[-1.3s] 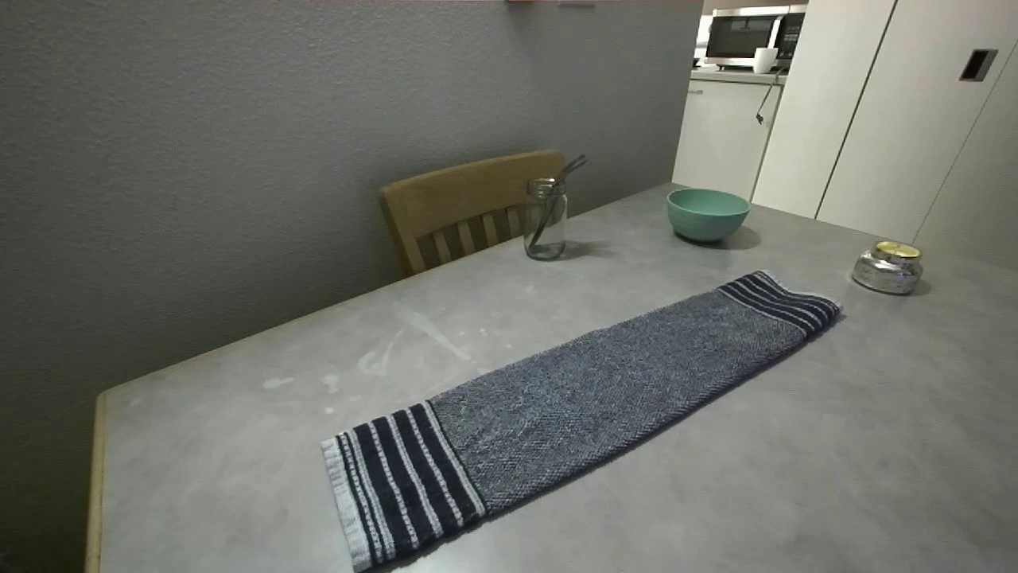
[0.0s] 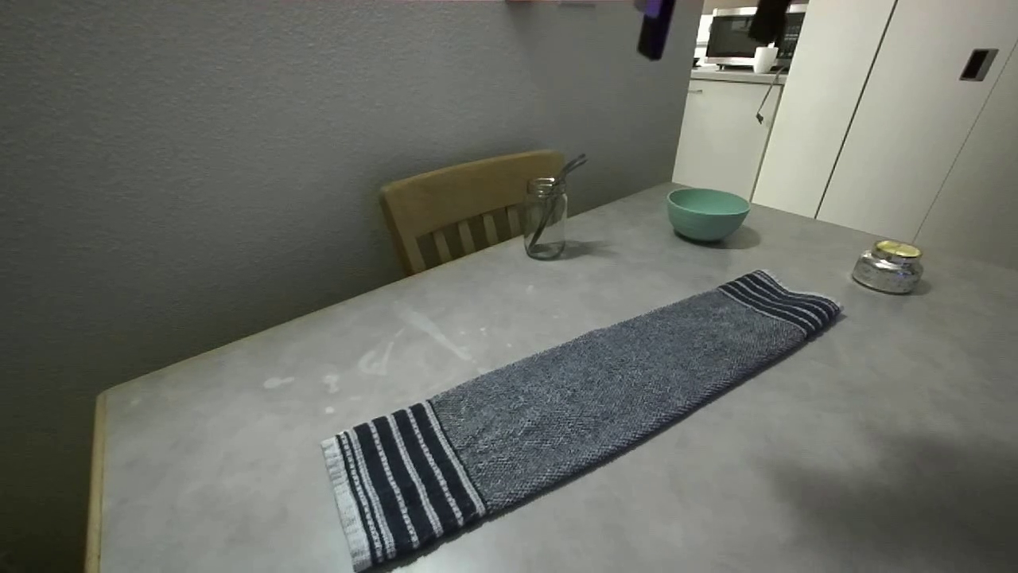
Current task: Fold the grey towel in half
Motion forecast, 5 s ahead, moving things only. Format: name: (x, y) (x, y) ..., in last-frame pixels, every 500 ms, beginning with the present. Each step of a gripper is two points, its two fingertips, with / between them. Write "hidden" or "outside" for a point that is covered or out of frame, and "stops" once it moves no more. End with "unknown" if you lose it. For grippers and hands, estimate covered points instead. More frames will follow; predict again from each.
gripper: (747, 37)/(648, 51) (716, 51)/(617, 64) (693, 76)/(598, 93) (583, 156)/(505, 183) (517, 204)/(445, 238) (513, 211)/(441, 250) (451, 313)/(381, 369) (434, 339)/(364, 400) (437, 402)/(339, 471) (431, 451)/(324, 515) (442, 467)/(345, 527)

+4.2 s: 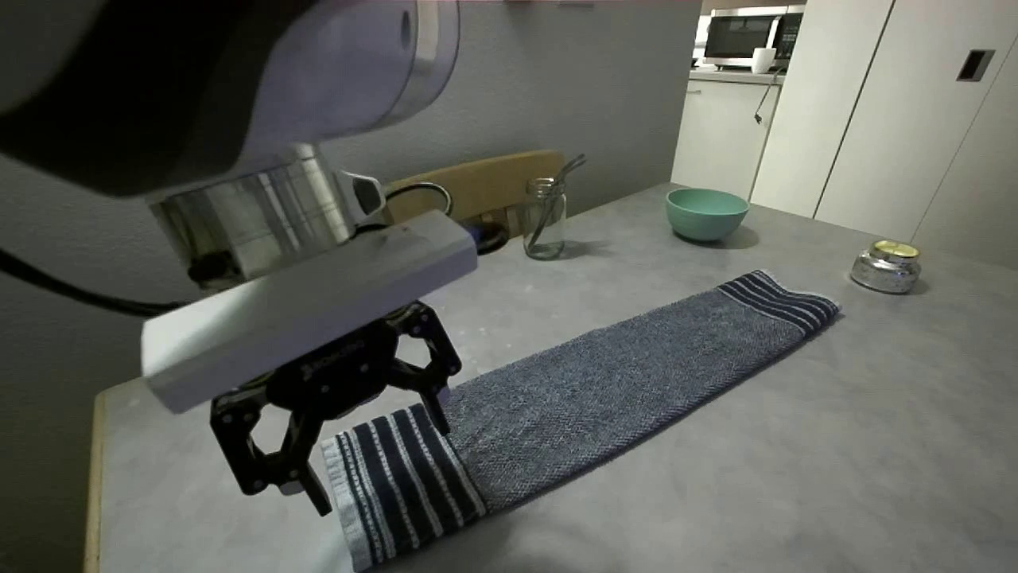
gripper: (435, 427)/(330, 497) (433, 461)/(330, 523) (445, 466)/(351, 525) (438, 446)/(348, 500) (444, 450)/(357, 507) (416, 446)/(325, 511) (414, 441)/(326, 509) (426, 443)/(344, 511) (425, 448)/(344, 519) (405, 461)/(320, 535) (415, 466)/(332, 539)

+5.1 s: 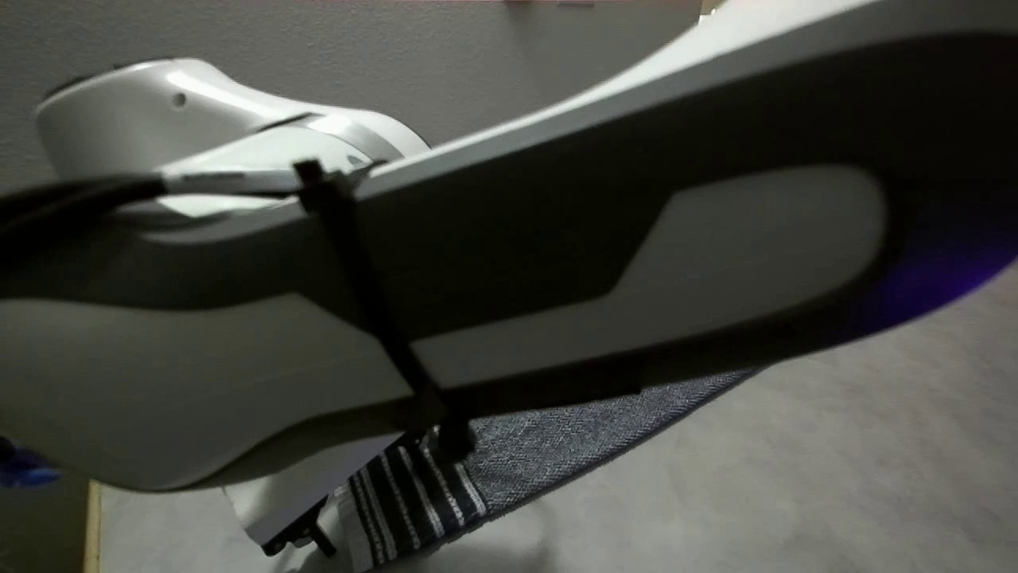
grey striped towel: (579, 411) (574, 414) (573, 417) (577, 418) (584, 415) (591, 406) (587, 397) (579, 393) (578, 391) (582, 379) (577, 360)
gripper: (415, 466)/(332, 538) (396, 484)/(343, 529) (382, 500)/(373, 508) (391, 515)/(383, 525) (400, 488)/(393, 498) (402, 446)/(395, 456) (388, 397)/(380, 406) (379, 370)/(370, 379) (380, 371)/(370, 379) (393, 329)/(382, 336) (393, 269)/(380, 274)

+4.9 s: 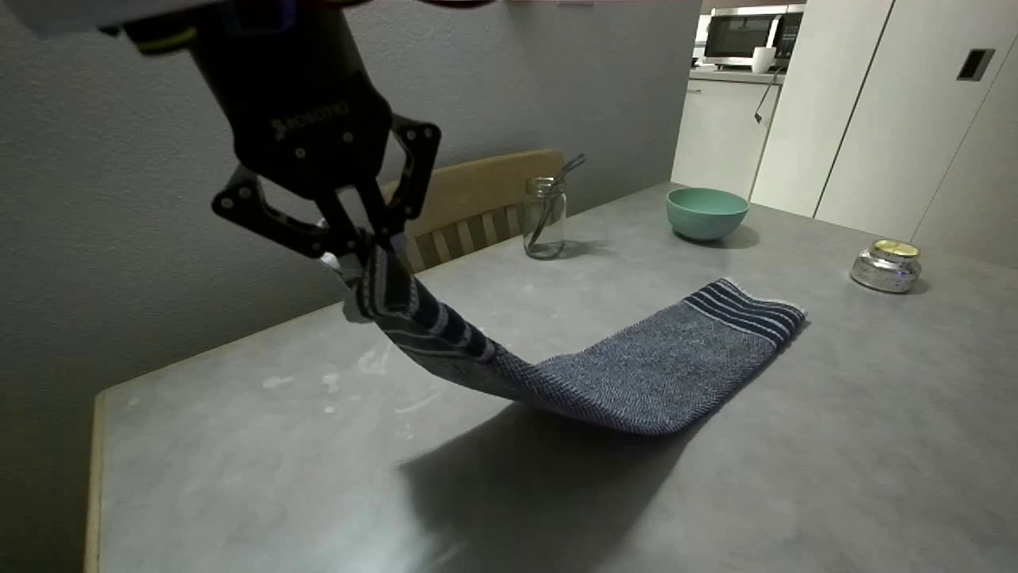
grey striped towel: (581, 363) (566, 351) (569, 345) (573, 340) (578, 334) (584, 327) (578, 317) (573, 314) (569, 316) (569, 325) (578, 330)
gripper: (397, 283)/(385, 289) (384, 230)/(371, 234) (381, 225)/(368, 228) (398, 216)/(386, 218) (430, 169)/(419, 170) (449, 144)/(438, 145) (440, 143)/(430, 143) (425, 135)/(415, 135) (421, 141)/(411, 141) (434, 165)/(424, 166) (455, 158)/(446, 159)

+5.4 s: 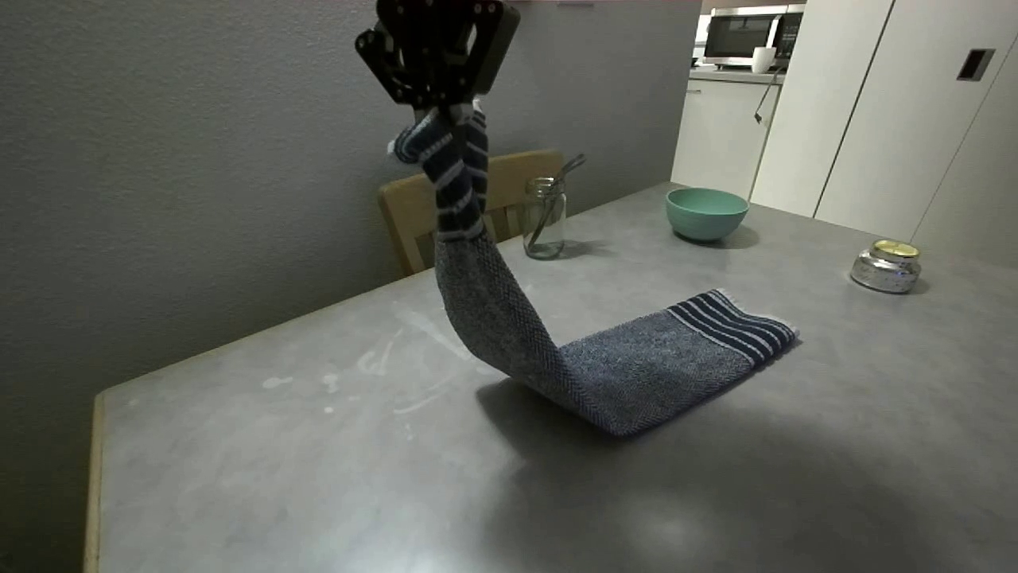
grey striped towel: (579, 328) (593, 328) (608, 325) (608, 325) (609, 336) (619, 341) (623, 344) (627, 348) (635, 353) (657, 354) (682, 344)
gripper: (454, 158)/(445, 158) (484, 147)/(476, 148) (530, 133)/(522, 133) (534, 131)/(526, 132) (546, 148)/(538, 150) (589, 156)/(581, 159) (615, 148)/(608, 150) (622, 162)/(614, 164) (643, 232)/(635, 235) (746, 226)/(738, 232) (790, 205)/(781, 212)

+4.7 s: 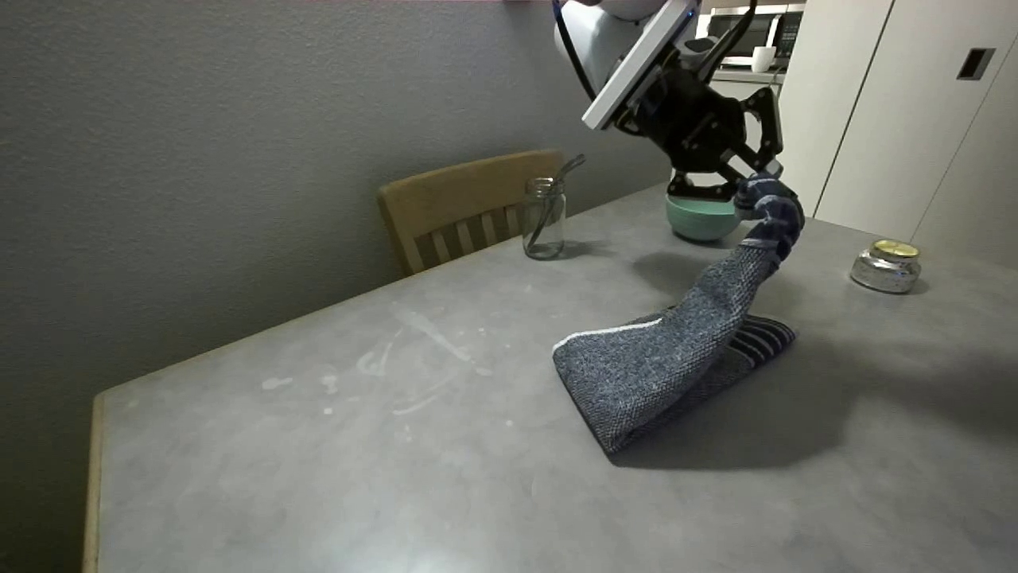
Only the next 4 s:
grey striped towel: (682, 344) (683, 343) (700, 329) (726, 329) (752, 328) (771, 323) (765, 301) (768, 300) (779, 317)
gripper: (788, 206)/(780, 213) (790, 205)/(781, 213) (814, 188)/(807, 195) (846, 157)/(839, 165) (866, 180)/(860, 186) (845, 176)/(839, 183) (816, 141)/(810, 148) (836, 135)/(829, 142) (861, 119)/(824, 156)

